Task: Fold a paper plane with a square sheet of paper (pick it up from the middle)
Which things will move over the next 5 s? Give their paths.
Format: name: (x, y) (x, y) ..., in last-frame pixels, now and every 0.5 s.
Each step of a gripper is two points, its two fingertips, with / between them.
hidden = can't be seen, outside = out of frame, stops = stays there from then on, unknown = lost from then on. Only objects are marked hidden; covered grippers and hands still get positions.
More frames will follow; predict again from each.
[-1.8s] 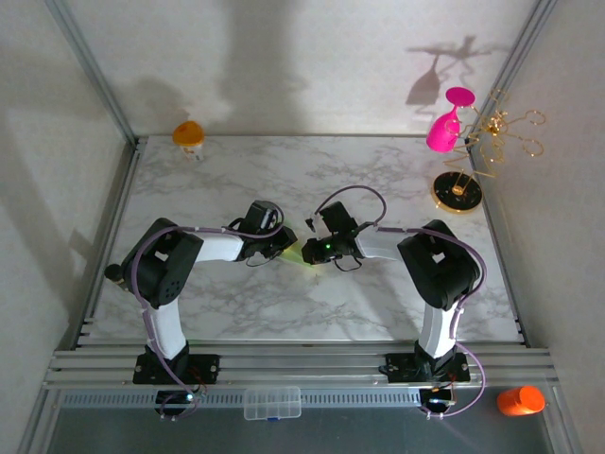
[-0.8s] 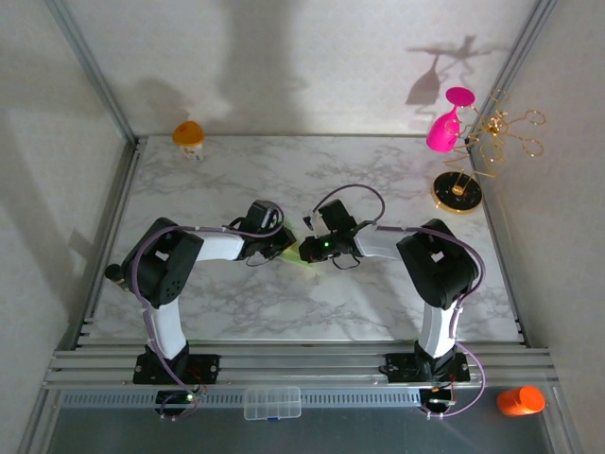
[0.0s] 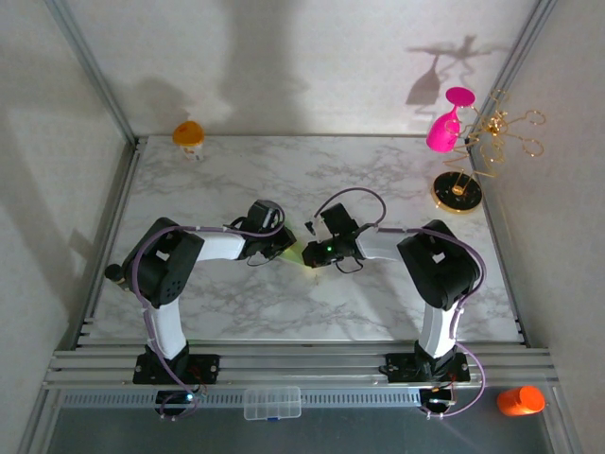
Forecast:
robot's left gripper: (290, 244)/(292, 243) (290, 244)/(292, 242) (290, 244)/(292, 243) (290, 243)/(292, 242) (288, 240)/(291, 239) (292, 245)/(294, 244) (288, 241)/(290, 240) (266, 229)/(268, 228) (267, 219)/(270, 218) (278, 235)/(278, 235) (276, 234)/(276, 234)
robot's right gripper: (304, 262)/(305, 262) (316, 268)/(316, 268) (300, 248)/(300, 248) (302, 255)/(302, 255) (306, 261)/(306, 261) (306, 261)/(306, 261) (307, 262)/(307, 262) (307, 261)/(307, 261) (307, 261)/(307, 261) (307, 262)/(307, 262) (301, 252)/(301, 252)

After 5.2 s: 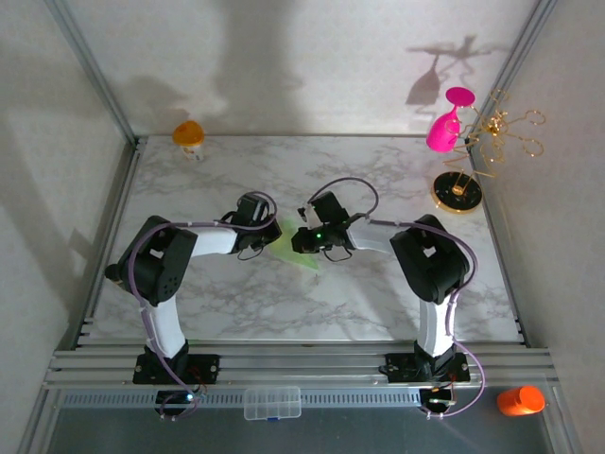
light green paper sheet: (288, 243) (289, 242) (288, 242) (288, 243) (288, 243) (288, 242) (289, 227) (289, 212) (288, 207) stops
robot's left gripper: (277, 233)/(277, 233) (277, 233)/(277, 232) (277, 232)/(277, 232) (278, 231)/(283, 229) (251, 234)/(260, 224) (251, 234)/(260, 223) (256, 232)/(264, 221) (279, 220)/(287, 208) (288, 216)/(291, 209) (293, 215)/(295, 211) (294, 211)/(295, 211)
robot's right gripper: (293, 248)/(293, 248) (293, 251)/(293, 251) (309, 266)/(309, 266) (314, 254)/(318, 254) (298, 232)/(304, 232) (292, 233)/(296, 233) (294, 229)/(294, 229) (296, 198)/(296, 198) (296, 194)/(296, 194) stops

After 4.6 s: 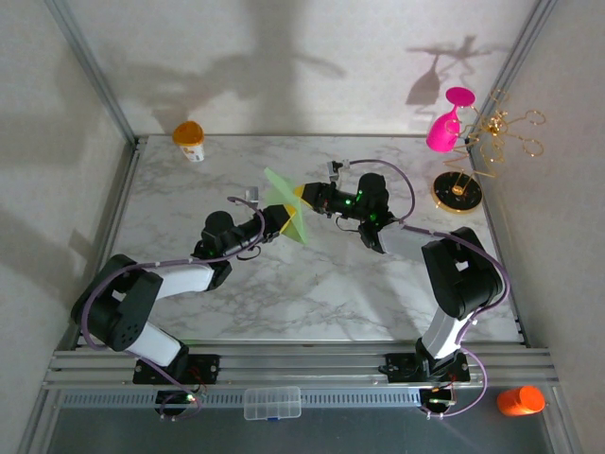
light green paper sheet: (286, 205) (285, 206) (278, 205) (255, 201) (261, 222) (268, 229) (275, 234) (276, 234) (277, 235) (279, 238) (284, 245)
robot's left gripper: (293, 214)/(295, 211) (294, 211)/(295, 211) (285, 210)/(286, 209) (257, 212)/(259, 212) (261, 234)/(263, 234) (269, 239)/(272, 241) (283, 243)/(291, 246) (287, 224)/(295, 223) (265, 235)/(267, 234) (267, 240)/(269, 239) (274, 250)/(276, 249)
robot's right gripper: (295, 192)/(295, 192) (296, 192)/(298, 195) (323, 184)/(337, 189) (345, 188)/(368, 193) (348, 189)/(371, 195) (349, 190)/(371, 196) (354, 191)/(376, 199) (344, 194)/(365, 200) (325, 208)/(343, 214) (317, 215)/(333, 222) (300, 238)/(310, 248)

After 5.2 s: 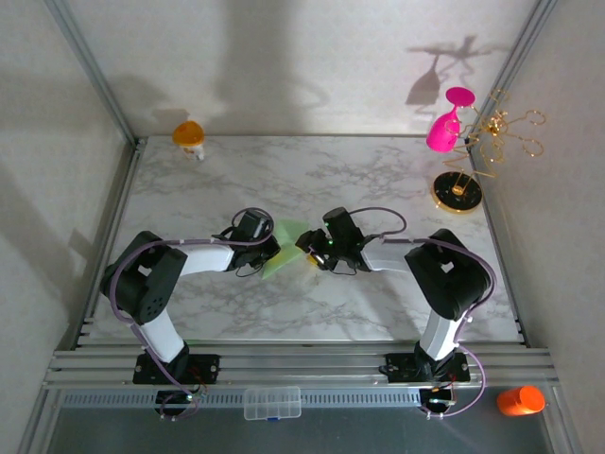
light green paper sheet: (285, 246) (285, 246) (285, 246) (285, 246) (282, 246) (282, 246) (281, 245) (280, 245) (301, 235) (323, 233) (326, 238)
robot's left gripper: (274, 250)/(276, 249) (274, 250)/(276, 249) (274, 250)/(276, 248) (274, 250)/(275, 249) (268, 250)/(270, 249) (269, 250)/(270, 249) (269, 250)/(270, 249) (268, 251)/(270, 249) (269, 232)/(282, 225) (297, 237)/(317, 247) (307, 248)/(318, 260)
robot's right gripper: (298, 247)/(308, 258) (292, 247)/(300, 256) (293, 249)/(302, 257) (292, 248)/(301, 256) (292, 246)/(301, 254) (290, 249)/(298, 257) (285, 248)/(289, 253) (284, 252)/(285, 253) (309, 232)/(310, 232) (329, 237)/(329, 237) (329, 242)/(329, 242)

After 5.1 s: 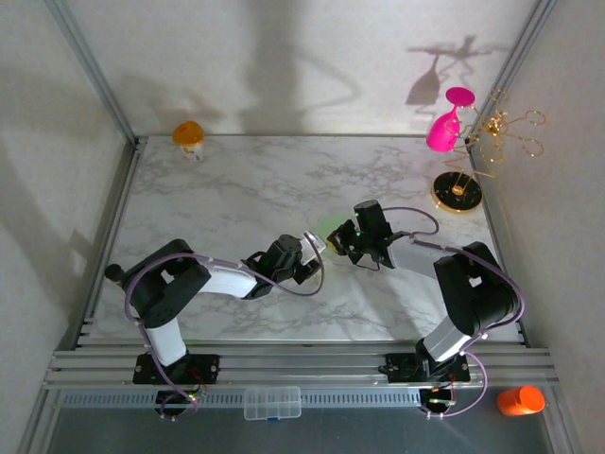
robot's left gripper: (309, 248)/(319, 259) (314, 248)/(319, 255) (315, 252)/(317, 254) (319, 257)/(320, 259) (318, 263)/(319, 265) (318, 260)/(319, 261) stops
robot's right gripper: (329, 242)/(329, 242) (327, 243)/(327, 244) (325, 240)/(330, 248) (337, 232)/(348, 249) (341, 228)/(353, 246) (343, 229)/(356, 246) (346, 227)/(358, 244) (338, 236)/(347, 246) (328, 237)/(335, 245) (321, 238)/(328, 246) (322, 237)/(329, 244)

